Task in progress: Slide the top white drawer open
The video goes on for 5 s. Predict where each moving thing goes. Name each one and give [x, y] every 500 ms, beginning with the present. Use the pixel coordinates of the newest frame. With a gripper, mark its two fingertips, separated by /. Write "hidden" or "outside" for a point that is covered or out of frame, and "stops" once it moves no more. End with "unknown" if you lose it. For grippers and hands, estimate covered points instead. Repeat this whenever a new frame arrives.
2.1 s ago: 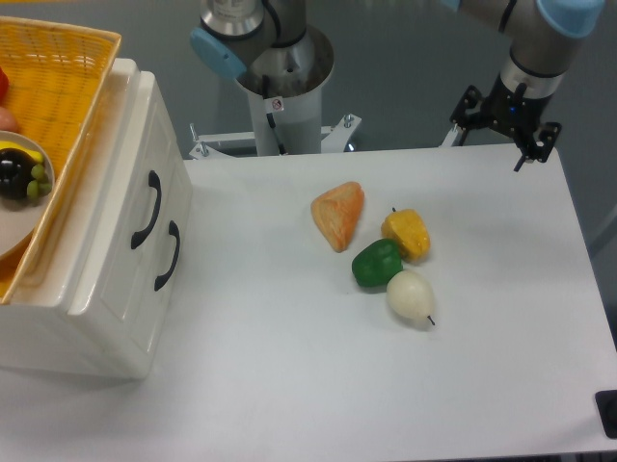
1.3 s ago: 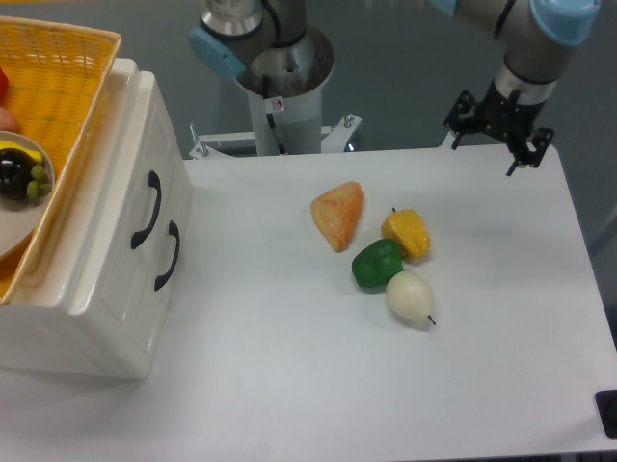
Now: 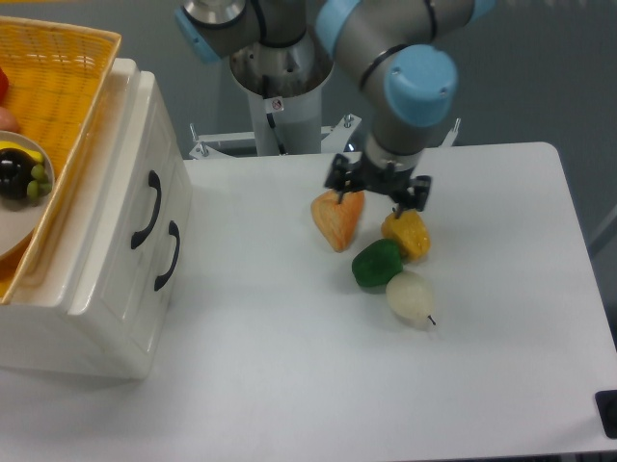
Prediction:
gripper: [395, 213]/[342, 199] [335, 213]/[282, 203] [297, 203]/[242, 195] [266, 210]/[210, 204] [233, 215]/[176, 208] [211, 223]/[153, 213] [206, 225]/[148, 214] [206, 226]/[149, 213] stops

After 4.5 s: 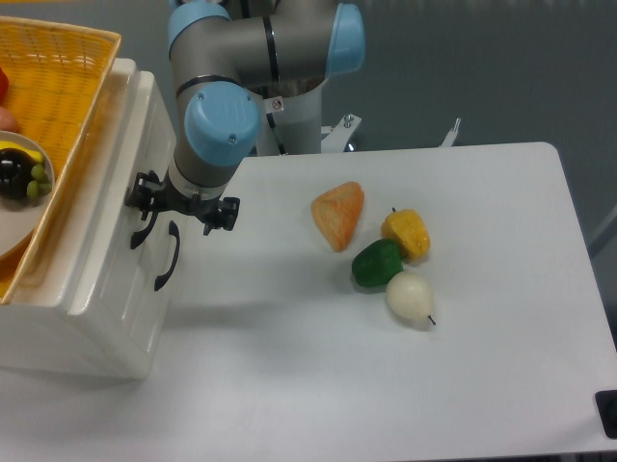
white drawer with black handle: [116, 202] [116, 202] [116, 202] [119, 203] [124, 204] [132, 206] [141, 207] [149, 208] [155, 208] [161, 208] [165, 209]
gripper: [205, 229]/[148, 215] [206, 231]/[150, 217] [206, 230]/[150, 217] [210, 233]/[154, 220] [217, 233]/[161, 221] [238, 234]/[183, 222] [258, 233]/[203, 224] [273, 233]/[219, 224] [285, 231]/[231, 222] [300, 230]/[246, 222] [306, 230]/[253, 222]

